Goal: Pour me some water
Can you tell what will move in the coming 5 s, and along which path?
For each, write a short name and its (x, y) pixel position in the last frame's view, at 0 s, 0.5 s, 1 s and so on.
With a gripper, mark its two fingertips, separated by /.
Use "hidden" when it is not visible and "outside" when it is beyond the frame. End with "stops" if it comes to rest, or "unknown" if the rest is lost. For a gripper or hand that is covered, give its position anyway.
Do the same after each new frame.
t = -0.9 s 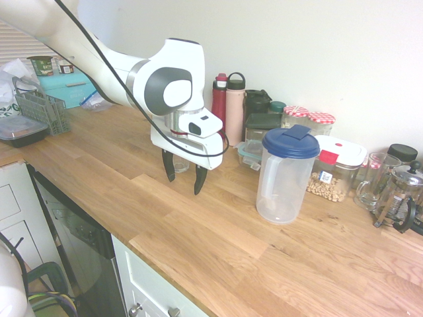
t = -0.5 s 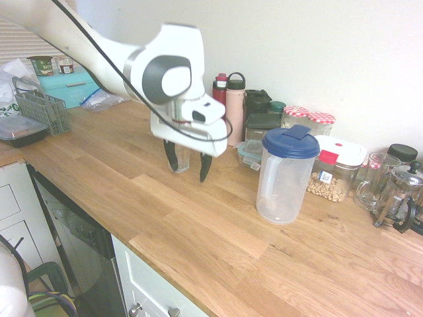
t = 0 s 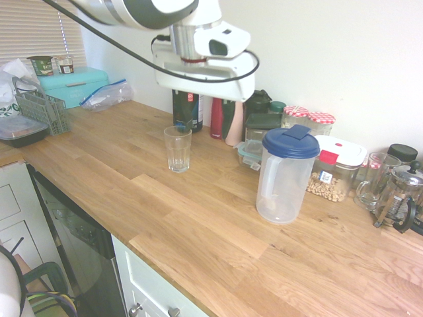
clear pitcher with blue lid: (285, 175) (285, 175) (285, 175) (285, 175) (285, 175) (249, 153) (213, 132) (174, 114) (182, 121) (208, 123) (209, 123)
gripper: (226, 134)/(194, 125) (265, 153)/(229, 141) (285, 177)/(251, 163) (285, 180)/(257, 169) (279, 175)/(265, 170) (274, 166)/(271, 165) (239, 110)/(235, 109) (182, 97)/(178, 97) (194, 97)/(192, 98) (215, 94)/(213, 95) (210, 100)/(209, 101)

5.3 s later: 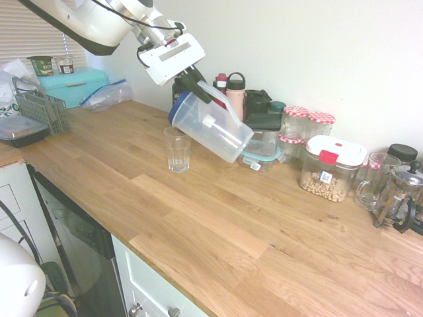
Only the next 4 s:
clear pitcher with blue lid: (210, 124) (214, 119) (206, 111) (213, 107) (242, 124) (270, 164) (293, 173) (293, 179) (293, 185)
gripper: (209, 95)/(208, 96) (212, 89)/(211, 90) (209, 82)/(208, 83) (226, 80)/(224, 81) (265, 104)/(262, 105) (275, 163)/(272, 162) (295, 170)/(291, 170) (289, 181)/(286, 181) (291, 182)/(285, 180)

